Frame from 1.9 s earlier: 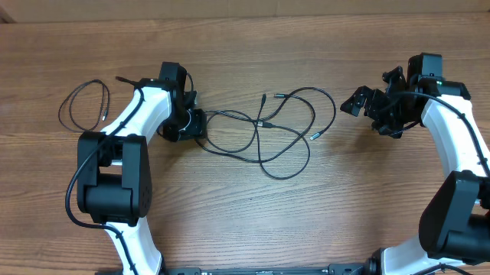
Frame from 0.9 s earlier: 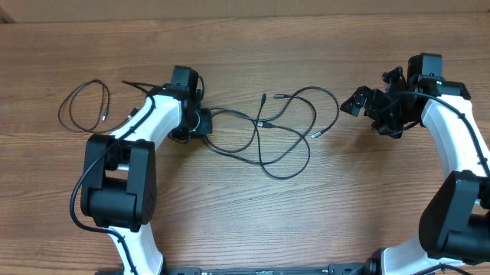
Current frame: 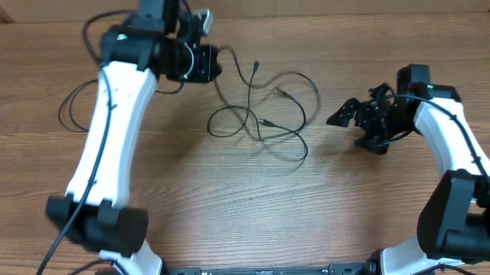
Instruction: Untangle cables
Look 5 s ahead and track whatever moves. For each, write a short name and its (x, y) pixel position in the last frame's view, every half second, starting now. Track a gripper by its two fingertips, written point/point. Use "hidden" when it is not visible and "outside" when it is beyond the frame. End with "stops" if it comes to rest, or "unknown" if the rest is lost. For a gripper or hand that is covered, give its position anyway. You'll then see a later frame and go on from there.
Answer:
long black cable: (265, 98) (257, 86) (249, 106) (233, 131) (226, 136) (221, 138) (221, 138) (221, 141) (222, 146) (222, 149) (223, 153)
short black USB cable: (256, 126) (254, 134) (255, 137) (256, 142) stops
robot's left gripper: (219, 73)/(220, 73) (250, 65)/(251, 66) (227, 85)/(228, 85) (188, 92)/(190, 92) (190, 94)/(194, 94) (192, 113)/(201, 113) (198, 129)/(207, 131) (202, 135)/(209, 136) (205, 146)/(205, 146) (204, 138)/(204, 138) (205, 149)/(205, 149)
robot's right gripper: (330, 122)/(354, 141) (296, 133)/(322, 143) (297, 135)/(325, 143) (298, 143)/(330, 148) (300, 153)/(334, 154) (282, 144)/(290, 145) (272, 144)/(283, 148) (271, 141)/(282, 145) (270, 142)/(284, 146) (271, 142)/(283, 146) (271, 158)/(290, 163)

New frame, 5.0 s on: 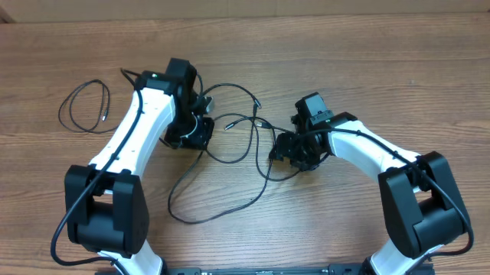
robot's left gripper: (205, 149)/(205, 149) (200, 157)/(214, 157) (237, 142)/(247, 143) (243, 142)/(255, 143) (248, 147)/(251, 148) (257, 143)/(257, 143) (256, 155)/(257, 155) (254, 168)/(262, 166) (254, 170)/(263, 167) (259, 169)/(260, 169) (262, 169)/(262, 169)
robot's right gripper: (271, 158)/(290, 163) (276, 147)/(300, 150) (316, 132)/(347, 144) (333, 133)/(363, 149) (329, 134)/(359, 149) (326, 133)/(355, 149) (325, 133)/(353, 149) (325, 134)/(353, 150) (325, 134)/(353, 150) (325, 134)/(353, 150) (324, 127)/(353, 143)

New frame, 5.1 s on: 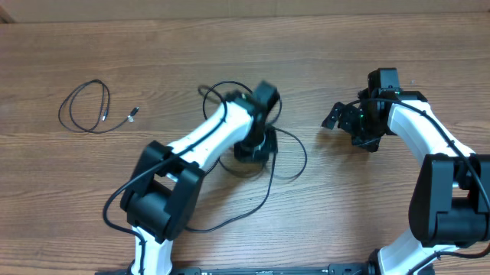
long black cable: (224, 155) (252, 147) (254, 148) (249, 151) (245, 153) stops
short black USB cable: (260, 147) (272, 113) (269, 115) (256, 121) (254, 125) (255, 127) (256, 134) (257, 143) stops
robot's left gripper: (266, 157)/(266, 157) (285, 106)/(285, 106) (271, 101)/(271, 101) (253, 109)/(254, 109) (255, 113)/(255, 113) (262, 116)/(262, 116) (248, 112)/(270, 115) (240, 112)/(269, 117) (226, 121)/(256, 127) (224, 134)/(244, 136) (225, 133)/(235, 132)
robot's right gripper: (324, 125)/(352, 141) (324, 123)/(352, 139) (324, 123)/(352, 139) (318, 125)/(344, 143) (292, 133)/(313, 145) (277, 125)/(289, 130) (298, 140)/(303, 141) (299, 137)/(326, 144) (324, 134)/(358, 143) (318, 130)/(350, 142) (315, 127)/(346, 140)

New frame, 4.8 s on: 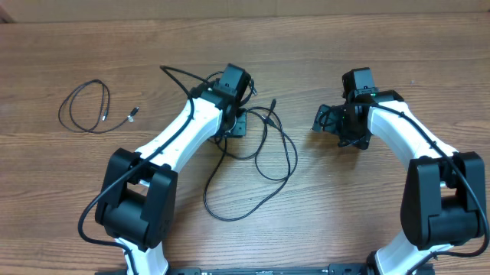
long black cable: (243, 153) (242, 153) (243, 154) (248, 144) (257, 130) (263, 126) (261, 127) (258, 134) (256, 136) stops
short black USB cable: (257, 143) (257, 143) (258, 143) (263, 141) (268, 140) (269, 143) (268, 146) (266, 149) stops
robot's left gripper: (222, 130)/(235, 130) (221, 136)/(232, 135) (225, 137)/(225, 137) (245, 122)/(245, 122) (262, 96)/(262, 96) (265, 97)/(265, 97) (267, 99)/(267, 99) (282, 125)/(282, 125) (270, 137)/(270, 137) (256, 141)/(267, 144) (260, 145)/(268, 147)

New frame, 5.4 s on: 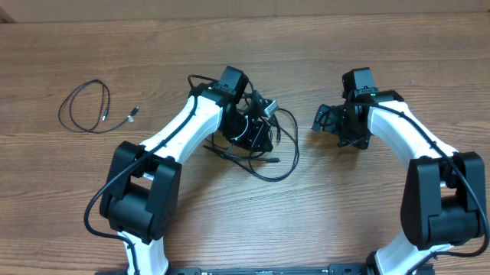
long black cable: (254, 137) (260, 126) (256, 103) (236, 90) (224, 112) (227, 125) (217, 137) (209, 144) (207, 147) stops
short black USB cable: (263, 151) (263, 144) (258, 132) (243, 140) (231, 166) (227, 163) stops
robot's left gripper: (271, 148)/(271, 148) (276, 135)/(276, 135) (285, 69)/(285, 69) (257, 80)/(257, 80) (253, 60)/(254, 61) (258, 69)/(258, 69) (245, 116)/(246, 116) (220, 150)/(220, 150) (206, 166)/(206, 166) (196, 166)/(197, 167) (190, 177)/(198, 180)

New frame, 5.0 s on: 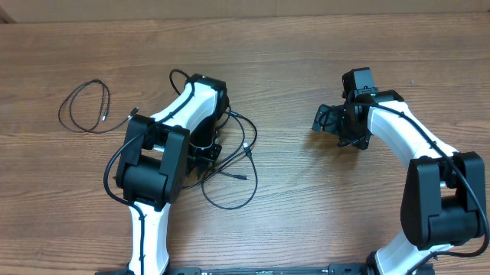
long black cable: (207, 149) (207, 149) (207, 149) (196, 160) (197, 151) (197, 123) (174, 110) (151, 97) (151, 109) (160, 117) (164, 113)
short black USB cable: (225, 163) (225, 164) (226, 164) (224, 163) (227, 155) (223, 150) (221, 150) stops
robot's left gripper: (190, 177)/(198, 180) (193, 187)/(200, 189) (193, 187)/(206, 190) (199, 189)/(199, 189) (213, 155)/(213, 155) (210, 107)/(211, 107) (190, 31)/(191, 31) (115, 14)/(115, 14) (126, 22)/(126, 23) outside (124, 27)/(125, 28)

